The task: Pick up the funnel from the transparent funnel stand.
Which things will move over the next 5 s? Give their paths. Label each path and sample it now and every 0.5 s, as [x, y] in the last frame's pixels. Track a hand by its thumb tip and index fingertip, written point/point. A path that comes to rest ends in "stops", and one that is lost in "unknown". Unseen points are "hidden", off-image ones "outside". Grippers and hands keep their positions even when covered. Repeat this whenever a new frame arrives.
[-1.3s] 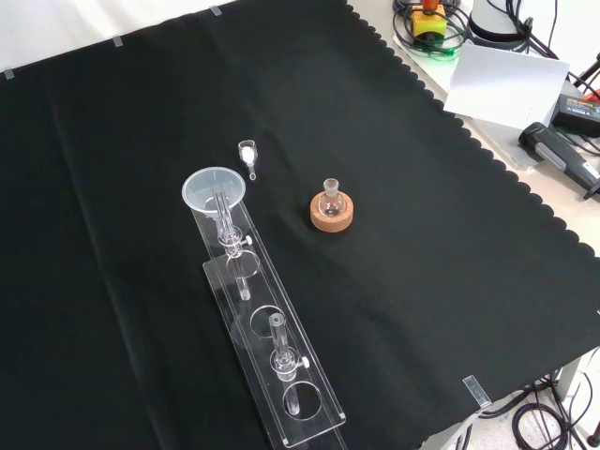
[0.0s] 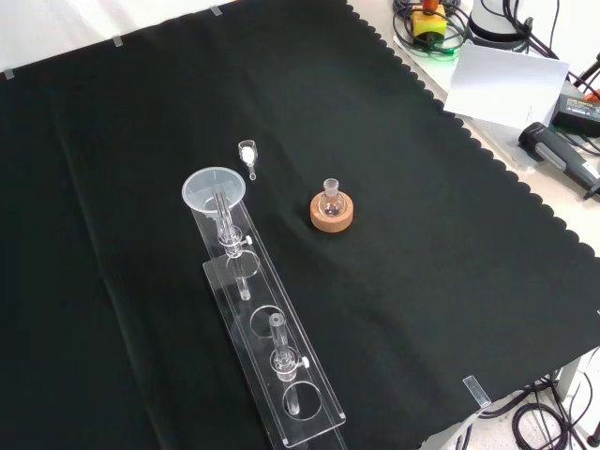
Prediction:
five-fingered robot hand: outside [309, 25]/[192, 0] [290, 61]/[173, 30] [280, 112]/[163, 85] [275, 163]/[157, 145] [277, 173]/[164, 159] [276, 178]/[165, 168] [274, 180]/[164, 173] [272, 188]/[162, 182] [269, 202]/[162, 197] [268, 211]/[165, 205]

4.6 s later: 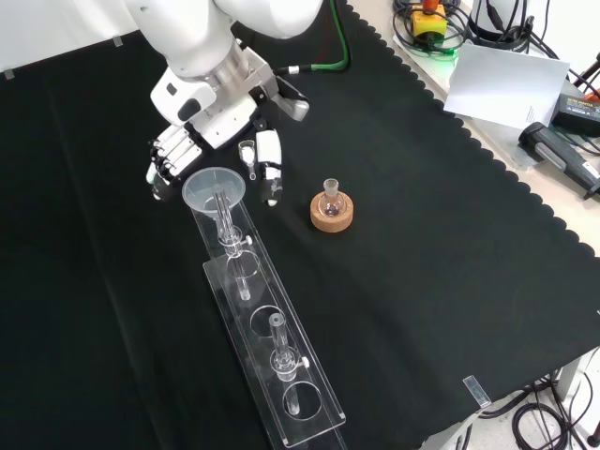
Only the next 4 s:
translucent plastic funnel: [214, 193] [214, 193] [217, 193] [218, 192] [222, 190] [219, 180] [213, 167] [200, 143] [196, 126]
five-fingered robot hand: [269, 204]/[163, 200] [268, 213]/[165, 206] [262, 213]/[164, 204] [256, 211]/[172, 206] [253, 206]/[179, 202] [249, 195]/[175, 189] [241, 183]/[167, 174] [229, 161]/[151, 148] [225, 146]/[143, 130]

